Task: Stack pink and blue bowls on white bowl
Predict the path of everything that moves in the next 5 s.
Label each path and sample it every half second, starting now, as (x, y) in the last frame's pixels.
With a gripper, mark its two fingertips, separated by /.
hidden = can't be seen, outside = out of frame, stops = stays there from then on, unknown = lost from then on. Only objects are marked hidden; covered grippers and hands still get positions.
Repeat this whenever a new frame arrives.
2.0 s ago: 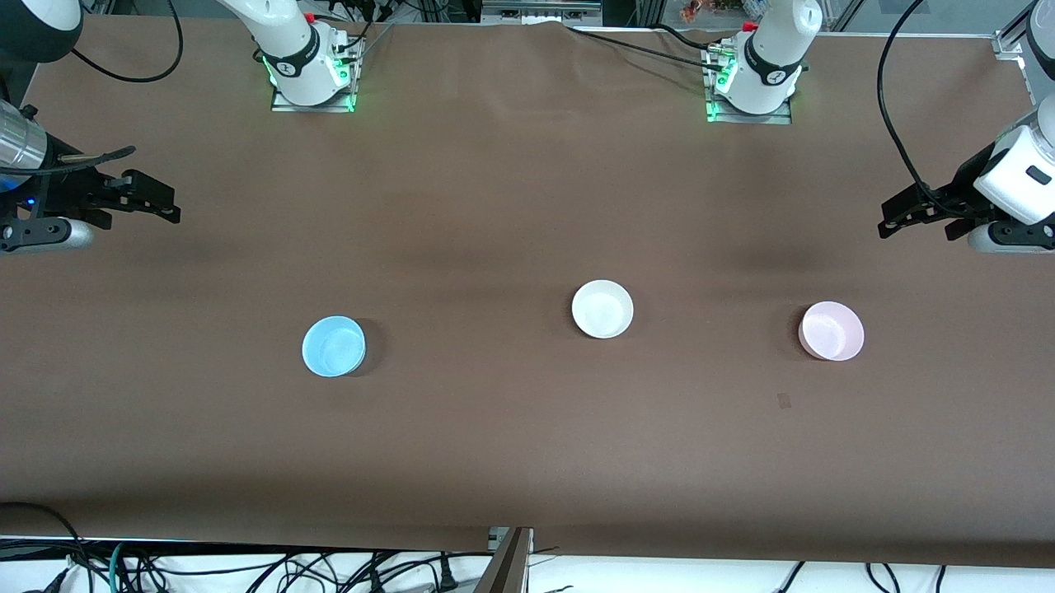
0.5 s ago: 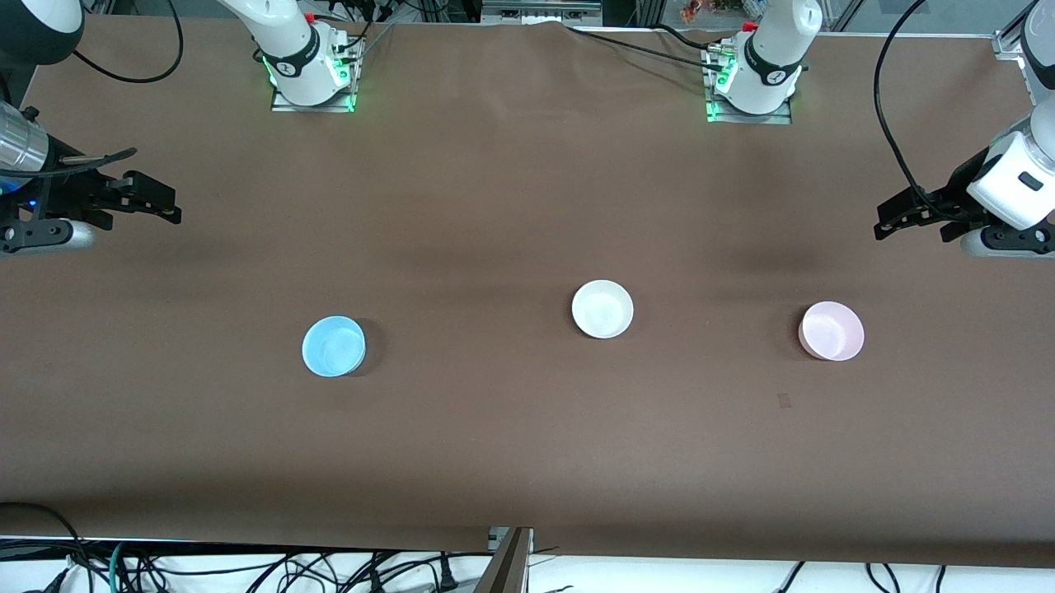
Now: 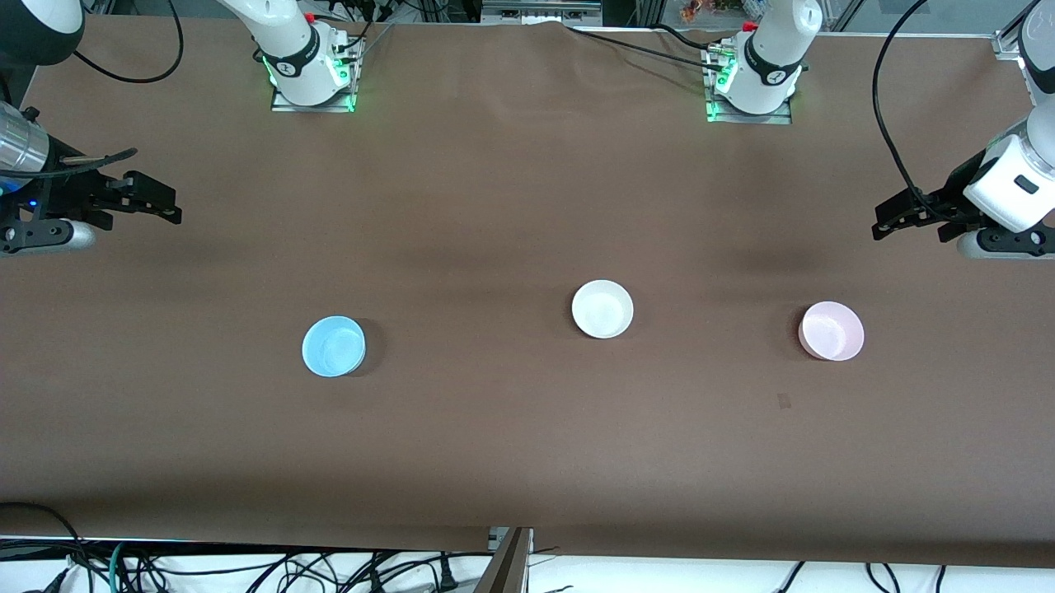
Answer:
pink bowl: (831, 331) (831, 331) (831, 331) (831, 331) (831, 331) (829, 332) (825, 327) (786, 319) (705, 315) (623, 310) (599, 306)
robot's left gripper: (876, 234)/(937, 235) (902, 248)/(959, 247) (907, 298)/(963, 300) (873, 330)/(922, 352) (834, 338)/(874, 363) (831, 347)/(847, 358) (841, 352)/(842, 353) (818, 340)/(820, 342) (711, 321)/(713, 322) (638, 313)/(639, 313) (622, 310)/(624, 310)
robot's right gripper: (113, 224)/(176, 218) (113, 224)/(177, 218) (113, 224)/(177, 218) (114, 224)/(177, 218) (113, 224)/(176, 219) (123, 240)/(185, 234) (158, 263)/(214, 259) (206, 287)/(254, 284) (230, 335)/(279, 330) (270, 366)/(317, 359) (279, 365)/(314, 361)

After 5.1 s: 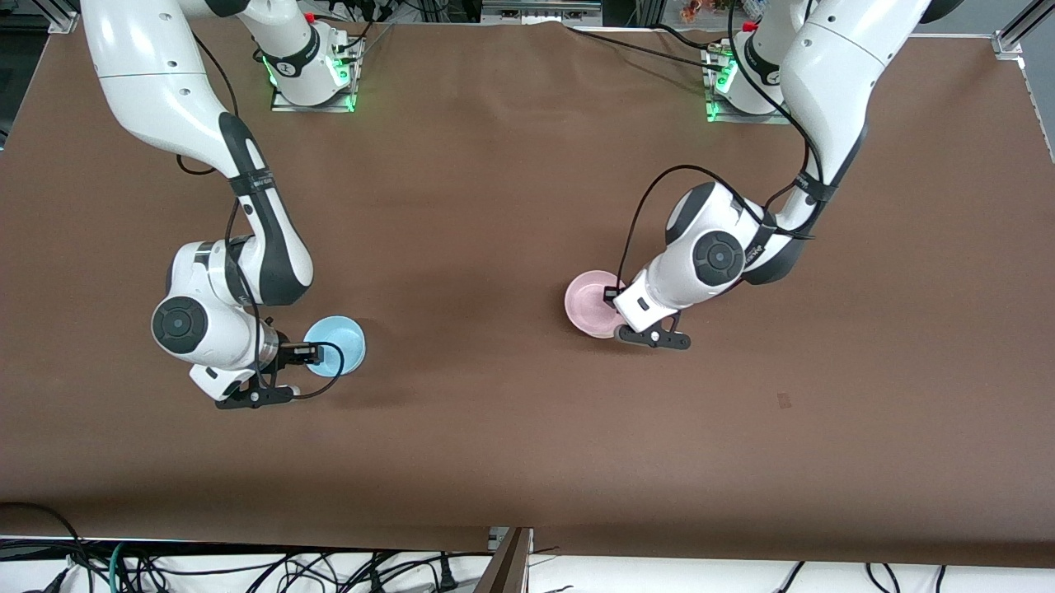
blue bowl: (333, 346) (335, 349) (339, 356) (338, 350) (335, 336) (355, 320) (396, 309) (481, 314) (559, 300) (594, 296) (602, 303)
robot's left gripper: (618, 308)/(620, 308) (618, 307)/(620, 307) (619, 308)/(621, 308) (622, 310)/(624, 310) (626, 311)/(627, 311) (616, 309)/(633, 313) (613, 302)/(659, 312) (698, 278)/(753, 280) (781, 264)/(841, 264) (844, 255)/(908, 262) (847, 255)/(911, 262)
robot's right gripper: (282, 364)/(314, 360) (299, 357)/(317, 357) (310, 356)/(312, 356) (308, 350)/(309, 350) (304, 329)/(305, 330) (303, 319)/(304, 319) (348, 305)/(350, 305) (452, 299)/(453, 299) (541, 295)/(542, 295) (568, 282)/(569, 282) (576, 295)/(578, 295)

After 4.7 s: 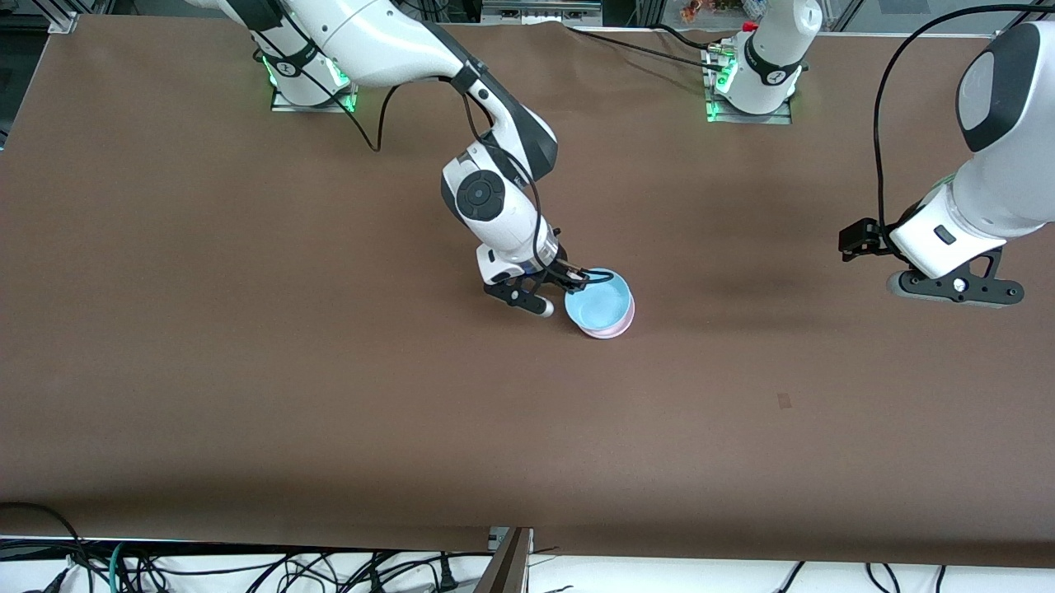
robot's left gripper: (847, 255)/(911, 262) (854, 256)/(917, 261) (865, 252)/(923, 255) (866, 251)/(924, 254) (865, 248)/(923, 252) (865, 248)/(923, 251) (865, 248)/(922, 251) (864, 248)/(922, 251) (864, 248)/(922, 251) (873, 243)/(935, 246) (870, 213)/(936, 215)
robot's right gripper: (571, 289)/(572, 290) (578, 294)/(579, 295) (577, 295)/(578, 295) (576, 295)/(577, 295) (575, 295)/(578, 296) (571, 291)/(602, 302) (499, 307)/(538, 331) (370, 303)/(417, 327) (264, 247)/(319, 261) (225, 199)/(282, 204) (220, 189)/(277, 189)

